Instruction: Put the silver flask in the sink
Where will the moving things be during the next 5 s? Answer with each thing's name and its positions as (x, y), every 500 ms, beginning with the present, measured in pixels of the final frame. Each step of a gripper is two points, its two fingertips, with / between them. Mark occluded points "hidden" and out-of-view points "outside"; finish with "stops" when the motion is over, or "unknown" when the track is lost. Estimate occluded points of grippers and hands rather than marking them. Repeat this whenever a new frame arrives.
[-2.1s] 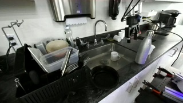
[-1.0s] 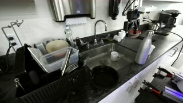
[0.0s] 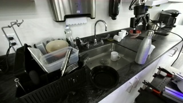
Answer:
gripper: (144, 30)/(135, 33) (144, 30)/(135, 33) (147, 26)/(137, 28) (155, 24)/(145, 26) (156, 27)/(146, 29) (156, 29)/(146, 31) (156, 29)/(146, 31) (157, 32)/(147, 35) (154, 34)/(144, 37) (154, 35)/(144, 38) (155, 36)/(145, 39)

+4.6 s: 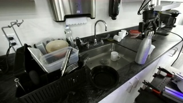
silver flask: (144, 48) (144, 48) (144, 48) (144, 48) (144, 48) (144, 47) (141, 46) (135, 44) (129, 46) (122, 50) (116, 55)
gripper: (154, 35)/(144, 38) (155, 36)/(145, 39) (154, 36)/(145, 39) (151, 38)/(145, 40) (150, 38)/(145, 40) (150, 38)/(145, 40) (147, 35)/(143, 36) (141, 34)/(137, 35) (132, 36)/(128, 38) (125, 40)/(121, 41) (119, 47)/(115, 49)

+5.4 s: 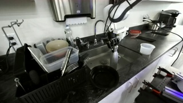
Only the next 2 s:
gripper: (117, 51)/(113, 53) (116, 50)/(113, 52) (117, 50)/(114, 52) (119, 46)/(113, 50) (124, 42)/(118, 45)

